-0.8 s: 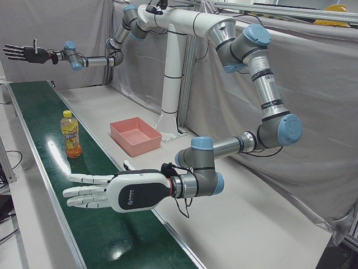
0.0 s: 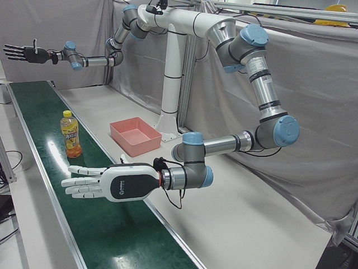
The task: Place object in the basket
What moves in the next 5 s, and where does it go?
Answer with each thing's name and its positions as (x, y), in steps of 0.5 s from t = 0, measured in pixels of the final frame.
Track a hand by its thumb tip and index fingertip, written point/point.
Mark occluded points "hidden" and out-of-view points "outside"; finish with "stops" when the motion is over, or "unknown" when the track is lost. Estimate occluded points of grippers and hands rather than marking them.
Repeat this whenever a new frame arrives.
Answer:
orange drink bottle with yellow cap: (71, 136) (71, 136) (71, 136) (71, 136) (71, 136) (71, 136) (71, 136) (73, 136) (76, 136) (89, 129) (103, 121)
right robot hand: (123, 155)/(69, 168) (115, 146)/(62, 159) (107, 138)/(55, 150) (99, 129)/(48, 141) (93, 125)/(47, 134) (89, 123)/(44, 132) (86, 121)/(42, 129) (82, 119)/(47, 128) (77, 118)/(57, 127) (89, 113)/(73, 121) (103, 107)/(89, 114)

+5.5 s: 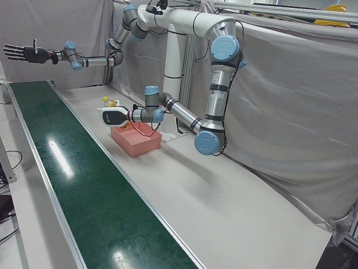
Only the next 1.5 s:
orange drink bottle with yellow cap: (116, 114) (120, 121) (125, 128) (128, 132)
right robot hand: (116, 101)/(105, 107) (123, 100)/(107, 109) (131, 100)/(110, 110) (135, 100)/(111, 111)

